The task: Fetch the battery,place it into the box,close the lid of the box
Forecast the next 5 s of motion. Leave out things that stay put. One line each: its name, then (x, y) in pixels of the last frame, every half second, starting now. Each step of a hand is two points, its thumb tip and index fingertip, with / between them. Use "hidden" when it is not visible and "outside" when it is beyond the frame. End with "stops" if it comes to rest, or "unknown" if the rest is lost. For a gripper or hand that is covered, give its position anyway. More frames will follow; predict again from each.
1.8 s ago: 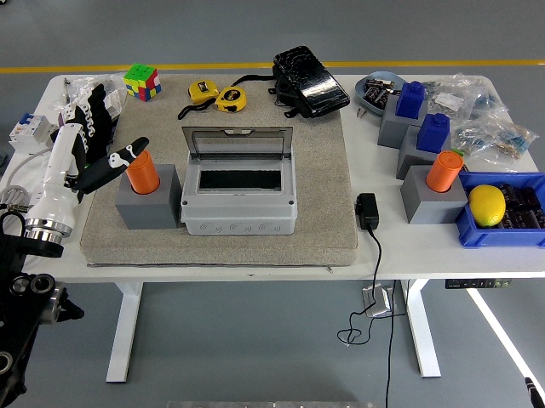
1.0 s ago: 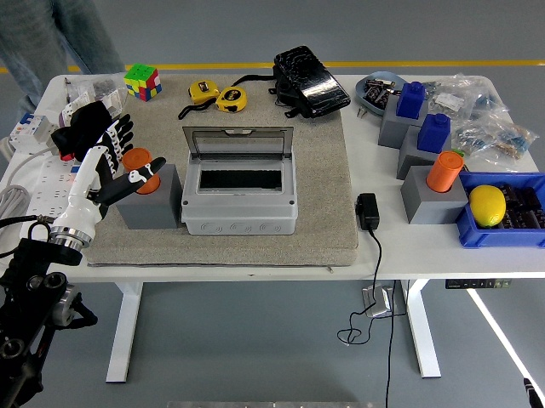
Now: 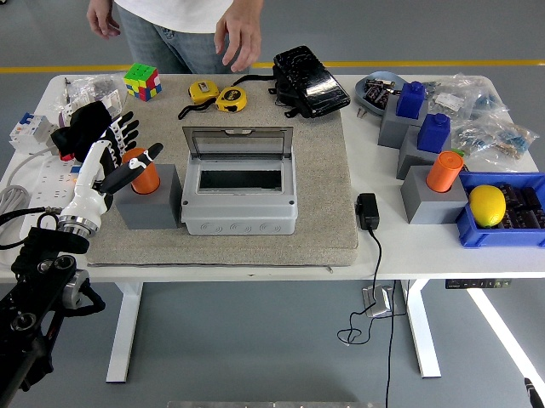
left robot hand: (160, 146)/(131, 114) (166, 157)/(132, 118) (166, 163)/(133, 122) (168, 167)/(142, 132) (169, 167)/(145, 134) (171, 168)/(147, 135) (173, 169)/(151, 140) (175, 171)/(154, 151) (175, 169)/(152, 160) (175, 160)/(148, 158) (173, 156)/(147, 155)
human hand on the left: (106, 34)/(118, 33) (169, 18)/(173, 20) (186, 14)/(189, 18) (187, 14)/(189, 19) (187, 11)/(190, 14) (189, 7)/(193, 10) (194, 5)/(197, 10) (187, 15)/(189, 21) (181, 22)/(184, 28) stops
human hand on the right: (218, 50)/(226, 62) (236, 99)/(235, 111) (238, 124)/(235, 140) (236, 127)/(235, 146) stops

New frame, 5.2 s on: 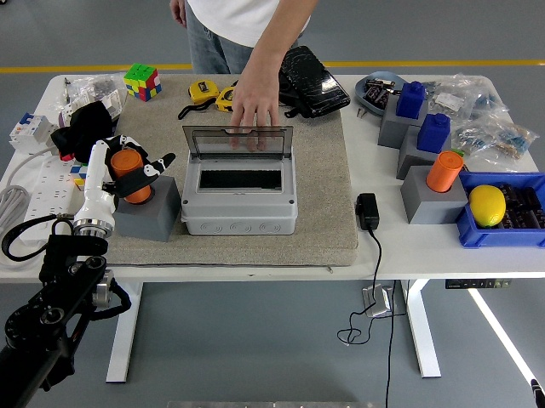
orange cylindrical battery: (132, 176) (119, 154) (130, 142) (179, 156) (211, 169) (232, 182) (261, 179) (269, 190) (274, 191) (269, 188) (267, 189)
left robot hand: (173, 156)/(146, 155) (169, 140)/(140, 133) (184, 147)/(158, 133) (230, 172)/(205, 151) (250, 187)/(235, 163) (267, 200)/(254, 171) (295, 198)/(285, 168) (301, 212)/(295, 179) (306, 212)/(300, 180) (301, 210)/(294, 176) (307, 209)/(292, 177)
right robot hand: (534, 382)/(543, 406) (536, 377)/(543, 406) (539, 376)/(543, 406) (541, 371)/(540, 404) (542, 370)/(540, 404) (542, 371)/(542, 405) (537, 371)/(542, 405) (536, 365)/(534, 400) stops
human hand on the left: (184, 21)/(186, 26) (184, 19)/(186, 25) (181, 24)/(182, 30) (182, 22)/(184, 28) (182, 22)/(184, 28) (182, 22)/(184, 28) (182, 22)/(184, 28) (181, 23)/(183, 29) (181, 24)/(183, 30) (180, 25)/(181, 31) (167, 4)/(163, 8)

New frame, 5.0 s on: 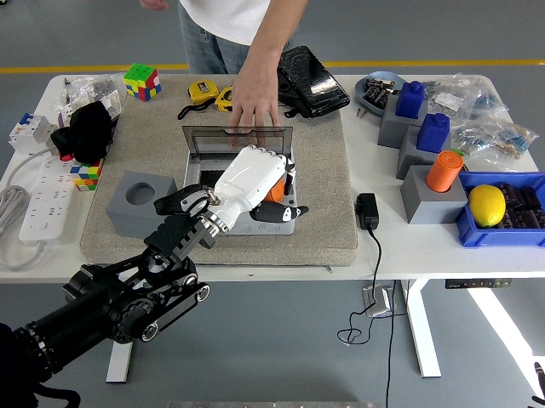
orange cylindrical battery: (267, 189) (267, 189) (267, 188) hidden (237, 180) (238, 180) (241, 181) (242, 186) stops
left robot hand: (307, 209)/(292, 177) (308, 205)/(294, 175) (307, 202)/(300, 179) (302, 177)/(296, 146) (276, 138)/(260, 90) (229, 123)/(200, 60) (202, 108)/(184, 64) (194, 99)/(175, 55) (196, 99)/(174, 55) (209, 115)/(185, 71) (232, 157)/(213, 122)
human hand on the left: (167, 4)/(163, 8) outside outside outside outside (227, 9)/(220, 21) (227, 22)/(221, 30) (208, 25)/(206, 31) (171, 29)/(178, 25) outside (178, 12)/(180, 18)
human hand on the right: (235, 127)/(233, 145) (235, 127)/(233, 145) (235, 127)/(233, 145) (235, 127)/(233, 145) (254, 109)/(251, 124) (281, 93)/(275, 102) (248, 162)/(242, 172) (280, 123)/(284, 137) (235, 129)/(232, 148) stops

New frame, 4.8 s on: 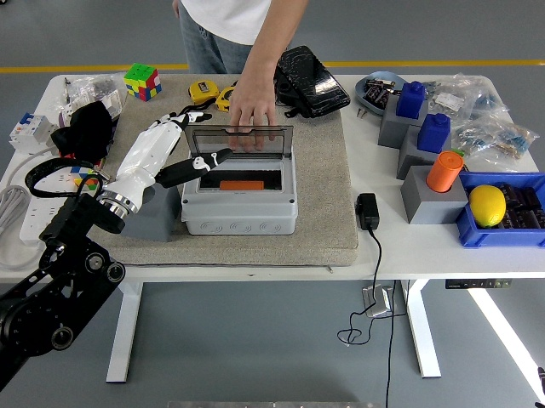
tinted transparent box lid: (238, 141) (240, 145) (241, 146) (240, 143) (240, 144) (240, 149) (240, 154) (240, 166) (240, 173) stops
left robot hand: (231, 152)/(210, 116) (234, 166)/(216, 130) (235, 179)/(219, 142) (235, 160)/(219, 118) (230, 156)/(214, 119) (231, 178)/(216, 143) (242, 193)/(230, 154) (246, 213)/(235, 171) (242, 207)/(232, 165) (186, 140)/(177, 102) (73, 71)/(81, 46)
human hand on the right: (234, 129)/(232, 148) (234, 129)/(232, 148) (234, 129)/(233, 148) (231, 129)/(233, 148) (231, 129)/(233, 148) (232, 129)/(232, 148) (232, 127)/(232, 148) (231, 127)/(232, 148) (229, 123)/(233, 148) (178, 85)/(186, 106) outside

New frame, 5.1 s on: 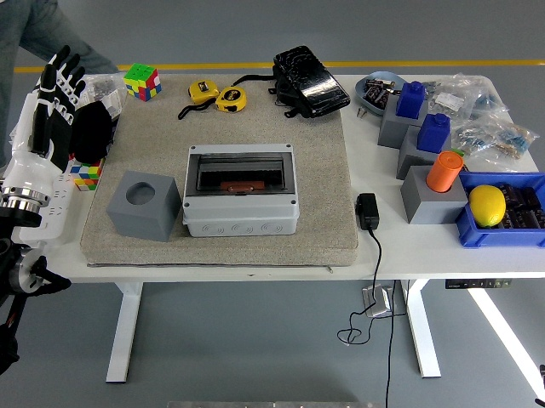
left robot hand: (51, 67)/(67, 48) (31, 75)/(60, 63) (43, 82)/(73, 71) (48, 81)/(77, 71) (49, 81)/(79, 71) (49, 78)/(79, 69) (47, 76)/(77, 66) (47, 78)/(77, 68) (44, 76)/(77, 67) (46, 82)/(78, 74) (49, 88)/(81, 79)

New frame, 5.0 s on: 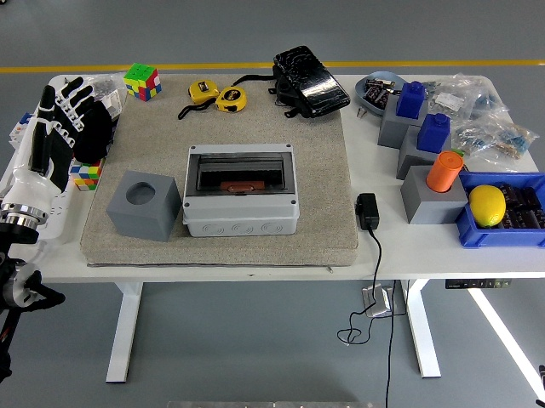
left robot hand: (49, 88)/(81, 79) (51, 85)/(82, 76) (56, 85)/(85, 77) (57, 86)/(86, 79) (59, 88)/(88, 82) (62, 93)/(92, 87) (63, 93)/(93, 88) (63, 92)/(94, 88) (61, 89)/(92, 84) stops

